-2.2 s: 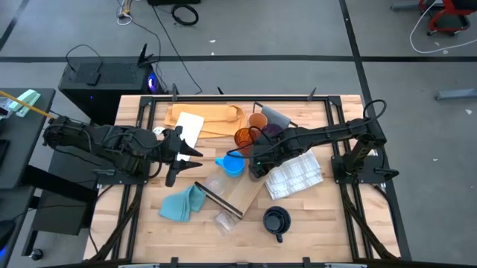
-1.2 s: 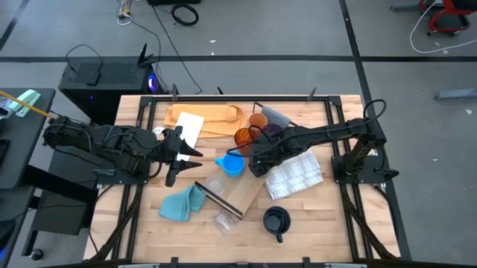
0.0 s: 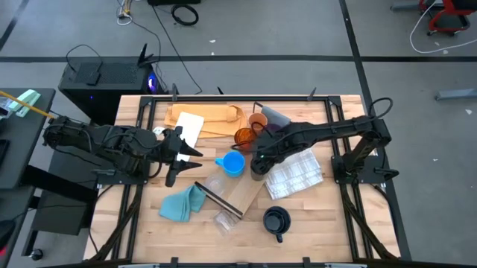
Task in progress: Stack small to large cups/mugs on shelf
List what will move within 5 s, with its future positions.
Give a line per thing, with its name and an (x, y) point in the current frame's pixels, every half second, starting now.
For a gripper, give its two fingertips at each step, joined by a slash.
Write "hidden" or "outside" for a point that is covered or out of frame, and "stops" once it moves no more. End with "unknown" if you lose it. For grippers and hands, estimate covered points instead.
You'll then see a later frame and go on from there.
robot's right gripper: (265, 161)/(270, 158) (275, 176)/(279, 172) (298, 225)/(300, 220) (290, 244)/(291, 236) (291, 230)/(295, 227) (286, 231)/(291, 229) (286, 241)/(290, 240) (276, 243)/(282, 242) (276, 242)/(283, 240) (279, 241)/(285, 238) (280, 241)/(286, 236)

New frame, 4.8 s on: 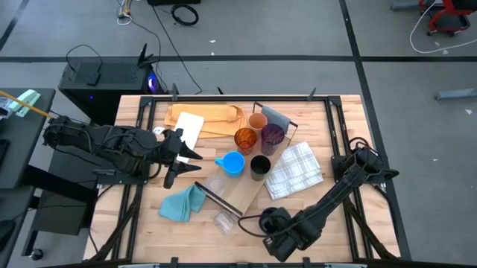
dark navy mug: (272, 222) (272, 220) (271, 219) (271, 217) (271, 214) (272, 212) (267, 207) (256, 198) (256, 187) (255, 189) (261, 195)
black cup: (259, 167) (259, 167) (259, 167) (259, 167) (259, 167) (259, 167) (259, 167) (259, 167) (262, 160) stops
robot's right gripper: (280, 240)/(286, 236) (280, 239)/(285, 233) (280, 237)/(285, 232) (275, 233)/(280, 229) (274, 233)/(275, 231) (279, 233)/(280, 231) (278, 223)/(280, 221) (267, 215)/(269, 213) (259, 207)/(260, 206) (258, 208)/(258, 208) (260, 219)/(260, 219)

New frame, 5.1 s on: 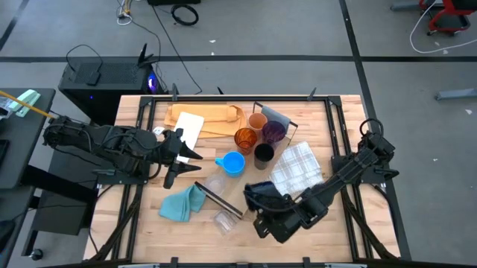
dark navy mug: (262, 197) (273, 192) (265, 203) (262, 199) (259, 195) (256, 191) (254, 186) (248, 186) stops
robot's right gripper: (259, 217)/(259, 217) (261, 209)/(261, 209) (258, 222)/(258, 222) (259, 209)/(259, 209) (256, 212)/(256, 212) (258, 208)/(258, 208) (254, 201)/(254, 201) (248, 202)/(248, 202) (244, 205)/(244, 205) (249, 199)/(249, 199) (249, 200)/(249, 200)

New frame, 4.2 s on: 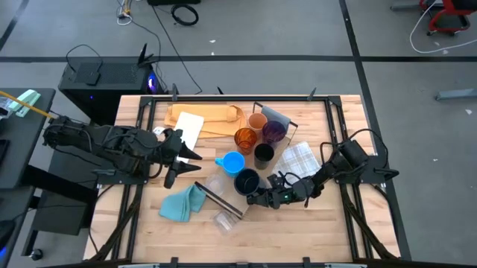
robot's left gripper: (202, 159)/(201, 168) (202, 159)/(201, 168) (202, 159)/(201, 168) (202, 159)/(201, 168) (202, 159)/(201, 168) (202, 159)/(201, 169) (201, 160)/(200, 170) (201, 160)/(200, 170) (201, 161)/(200, 170) (201, 162)/(199, 171) (198, 172)/(196, 182)
robot's right gripper: (247, 201)/(247, 201) (249, 199)/(249, 199) (249, 200)/(249, 200) (250, 199)/(250, 198) (253, 200)/(253, 200) (254, 202)/(254, 201) (253, 199)/(253, 198) (254, 199)/(255, 198) (255, 202)/(256, 200) (275, 211)/(275, 210) (271, 258)/(270, 252)

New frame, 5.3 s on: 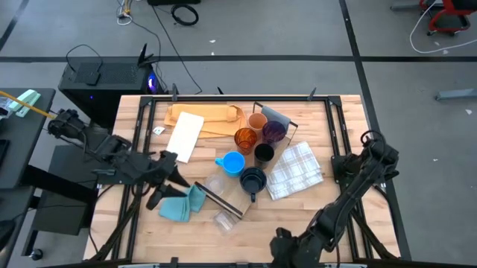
clear ribbed plastic cup: (225, 222) (225, 222) (225, 222) (225, 222) (225, 222) (226, 222) (227, 221) (228, 221) (228, 219) (224, 216) (221, 212)
robot's left gripper: (190, 187)/(187, 196) (187, 210)/(185, 217) (189, 210)/(189, 218) (187, 210)/(187, 218) (186, 211)/(185, 219) (186, 210)/(185, 217) (186, 207)/(185, 215) stops
robot's right gripper: outside/(271, 267) outside outside/(244, 267) (235, 245)/(231, 242) (222, 237)/(219, 234) (226, 227)/(223, 224) (231, 235)/(226, 231) (237, 235)/(231, 230) (238, 233)/(233, 229) (231, 225)/(227, 221) (226, 218)/(223, 215)

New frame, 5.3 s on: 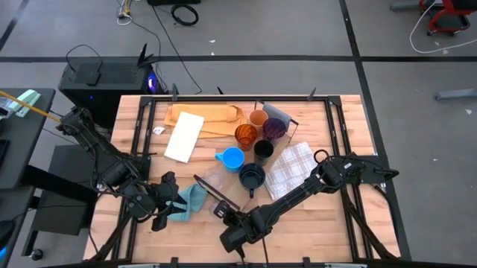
clear ribbed plastic cup: (221, 211) (222, 213) (224, 220) (225, 220) (215, 220) (207, 220) (195, 228) (187, 235) (181, 240) stops
robot's left gripper: (187, 204)/(186, 211) (187, 204)/(186, 211) (188, 203)/(187, 210) (188, 203)/(187, 210) (188, 203)/(187, 210) (188, 203)/(187, 210) (181, 215)/(180, 224) (172, 228)/(175, 235) (171, 241)/(175, 251) (171, 229)/(176, 238) (172, 229)/(176, 239)
robot's right gripper: (225, 217)/(224, 217) (225, 220)/(225, 220) (226, 233)/(224, 232) (227, 230)/(222, 224) (230, 233)/(223, 229) (223, 231)/(218, 225) (214, 238)/(212, 230) (217, 236)/(217, 229) (223, 247)/(223, 240) (230, 258)/(230, 250) (230, 258)/(231, 251)

